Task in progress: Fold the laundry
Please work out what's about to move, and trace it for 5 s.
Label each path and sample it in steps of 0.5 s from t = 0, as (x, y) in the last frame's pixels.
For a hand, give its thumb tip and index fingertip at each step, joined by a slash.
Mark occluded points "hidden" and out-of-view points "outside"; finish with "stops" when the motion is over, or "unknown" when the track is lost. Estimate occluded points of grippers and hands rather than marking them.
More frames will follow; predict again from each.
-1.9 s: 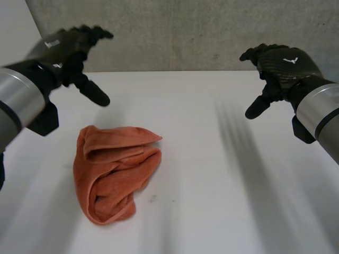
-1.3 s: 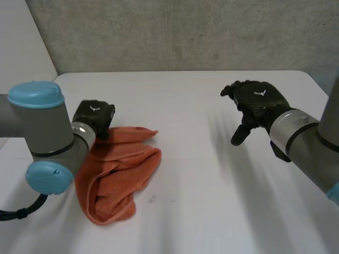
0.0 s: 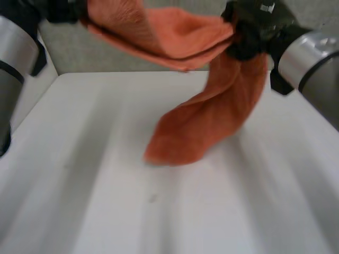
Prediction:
orange towel: (193, 79) (181, 119) (168, 158) (163, 174) (163, 174) (158, 145) (159, 70) (179, 138) (179, 143) (178, 143) (185, 134)
left black-gloved robot hand: (85, 20)/(90, 8) (92, 95)/(106, 69) (100, 170)/(122, 130) (104, 201)/(127, 161) (105, 202)/(125, 173) (96, 134)/(107, 112) (59, 81)/(62, 60) (78, 176)/(84, 147) (79, 182)/(82, 148) (73, 184)/(80, 158) (45, 149)/(52, 126)
right black-gloved robot hand: (231, 52)/(225, 19) (238, 106)/(224, 68) (244, 160)/(224, 116) (245, 171)/(224, 134) (242, 154)/(225, 131) (255, 98)/(242, 77) (278, 66)/(273, 47) (262, 169)/(258, 150) (264, 171)/(264, 155) (267, 168)/(268, 153) (307, 147)/(304, 133)

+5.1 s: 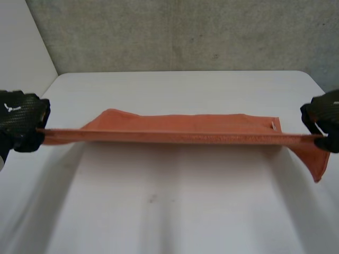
orange towel: (186, 132) (179, 94) (178, 34) (180, 112) (183, 154) (185, 136) (191, 138) stops
left black-gloved robot hand: (39, 141)/(46, 117) (43, 104)/(50, 90) (18, 40)/(25, 33) (35, 137)/(47, 117) (51, 175)/(64, 149) (85, 121)/(92, 99) (90, 114)/(99, 76) (88, 123)/(97, 83) (87, 126)/(97, 86) (86, 127)/(93, 82) (88, 137)/(95, 92)
right black-gloved robot hand: (317, 142)/(313, 129) (314, 111)/(298, 94) (328, 47)/(317, 37) (320, 150)/(295, 129) (309, 173)/(283, 148) (274, 120)/(264, 102) (274, 117)/(267, 83) (287, 116)/(282, 80) (295, 117)/(292, 82) (300, 143)/(294, 114) (304, 160)/(297, 140)

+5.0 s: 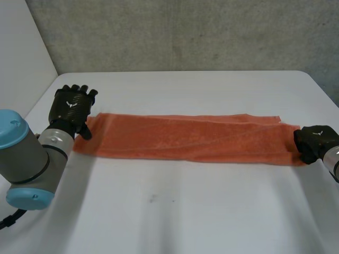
orange towel: (193, 138) (225, 143) (209, 143) (208, 145) (197, 144) (186, 144) (175, 143) (177, 144) (178, 145) (155, 143) (153, 150)
left black-gloved robot hand: (88, 137)/(95, 92) (88, 140)/(95, 95) (87, 139)/(94, 94) (88, 142)/(96, 97) (88, 141)/(95, 96) (88, 141)/(94, 96) (87, 141)/(94, 95) (108, 154)/(116, 110) (129, 167)/(139, 125) (98, 150)/(106, 104) (126, 138)/(132, 91)
right black-gloved robot hand: (304, 160)/(297, 140) outside (198, 116)/(174, 88) (209, 123)/(200, 88) (183, 137)/(172, 104) (158, 150)/(144, 119) (132, 164)/(117, 135) (181, 158)/(168, 131) (229, 152)/(219, 127) (150, 149)/(128, 122) (163, 137)/(150, 97)

